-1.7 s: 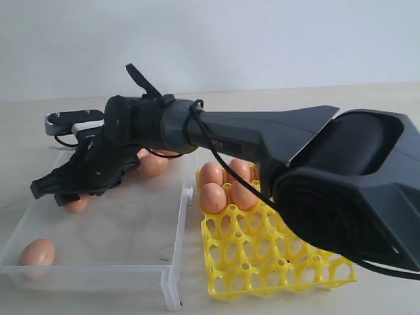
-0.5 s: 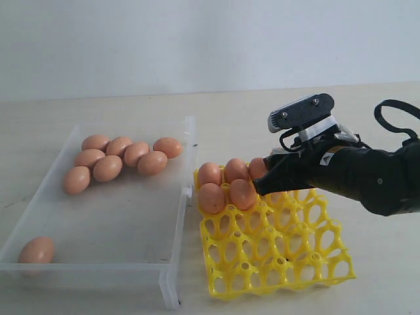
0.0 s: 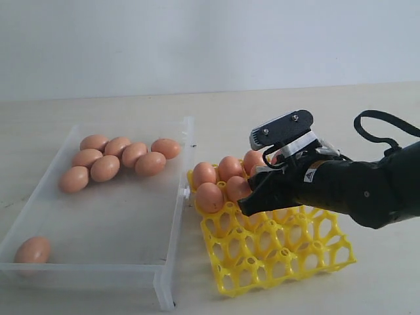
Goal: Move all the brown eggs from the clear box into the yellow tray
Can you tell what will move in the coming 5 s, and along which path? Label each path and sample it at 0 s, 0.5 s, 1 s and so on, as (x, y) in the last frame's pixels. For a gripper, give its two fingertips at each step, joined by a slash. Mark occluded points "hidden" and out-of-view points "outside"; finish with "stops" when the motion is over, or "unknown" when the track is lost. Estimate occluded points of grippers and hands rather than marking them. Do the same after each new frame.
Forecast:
brown egg: (105, 168) (105, 168) (105, 168) (105, 168) (105, 168) (105, 168) (104, 168) (144, 159) (210, 144) (277, 154) (305, 166)
robot's right gripper: (252, 184)/(276, 171) (248, 148)/(275, 134) (142, 141)/(143, 141) (72, 165)/(110, 156) (78, 160)/(117, 161) (92, 167)/(126, 169) (89, 164)/(121, 167) (99, 149)/(131, 142) (178, 134)/(206, 114) (272, 158)/(304, 137) (279, 173)/(310, 153)

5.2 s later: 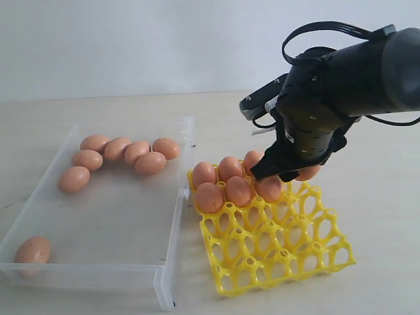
brown egg: (267, 184) (267, 185) (266, 187) (264, 190) stops
brown egg: (306, 167) (303, 172) (301, 180) (298, 187) (296, 192) stops
yellow egg tray: (266, 228) (265, 229) (263, 231) (260, 233) stops
robot's right gripper: (283, 171)/(315, 152) (281, 178)/(312, 159) (278, 181)/(308, 161) (273, 182)/(308, 159) (270, 116)/(274, 114) (157, 158)/(178, 136) (154, 155)/(171, 125) (140, 178)/(147, 147) (146, 176)/(146, 145) (144, 179)/(145, 153) (125, 107)/(151, 87)

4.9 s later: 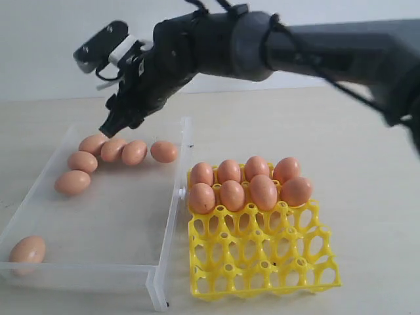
brown egg: hidden (211, 172) (208, 186) (205, 201) (204, 206) (204, 215) (204, 220) stops
robot's right gripper: (117, 119)/(138, 97) (196, 177)/(225, 157) (190, 206)/(217, 186) (189, 218)/(215, 198) (188, 216)/(214, 198) (187, 220)/(218, 201) (182, 132)/(183, 131) (86, 179)/(103, 158) (59, 198)/(80, 163) (53, 197)/(74, 163) (58, 203)/(75, 176)

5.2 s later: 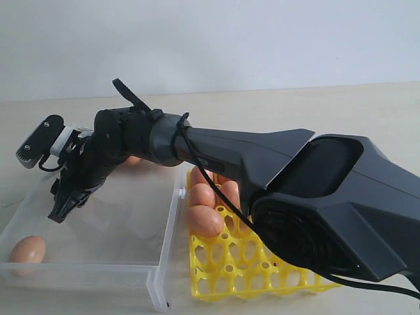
brown egg: hidden hidden (168, 117) (198, 156) (233, 203) (236, 212) (238, 220) stops
robot's right gripper: (60, 201)/(75, 178) (57, 150)/(80, 132) (127, 118)/(155, 101) (214, 195)/(243, 180) (217, 214)/(245, 202) (223, 215)/(254, 204) (223, 181)/(232, 176) (140, 163)/(141, 162) (7, 246)/(50, 225) (8, 251)/(49, 234) (9, 260)/(46, 244)

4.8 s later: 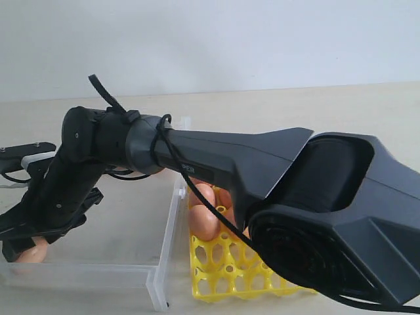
brown egg: (30, 253) (32, 252) (33, 251) (74, 199) (140, 142) hidden hidden hidden (274, 220) stops
robot's right gripper: (7, 255)/(47, 238) (12, 268)/(52, 249) (15, 266)/(52, 248) (54, 211)/(85, 189) (128, 147)/(154, 122) (251, 168)/(280, 143) (269, 208)/(299, 183) (266, 218)/(294, 193) (257, 224)/(287, 195) (238, 166)/(256, 151) (85, 143)/(110, 137)

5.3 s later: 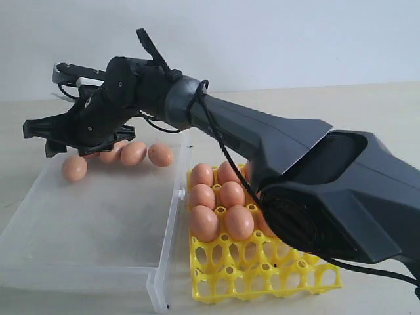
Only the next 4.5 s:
brown egg: (74, 168) (74, 169) (74, 169) (75, 170) (76, 159) (79, 128) (92, 96) (142, 135) (224, 149) (312, 187)
robot's right gripper: (48, 150)/(81, 150) (54, 159)/(86, 159) (62, 166)/(93, 165) (61, 160)/(92, 159) (63, 167)/(90, 167) (64, 130)/(92, 124) (66, 83)/(97, 74) (124, 152)/(151, 136) (222, 174)/(251, 154) (298, 204)/(331, 193)

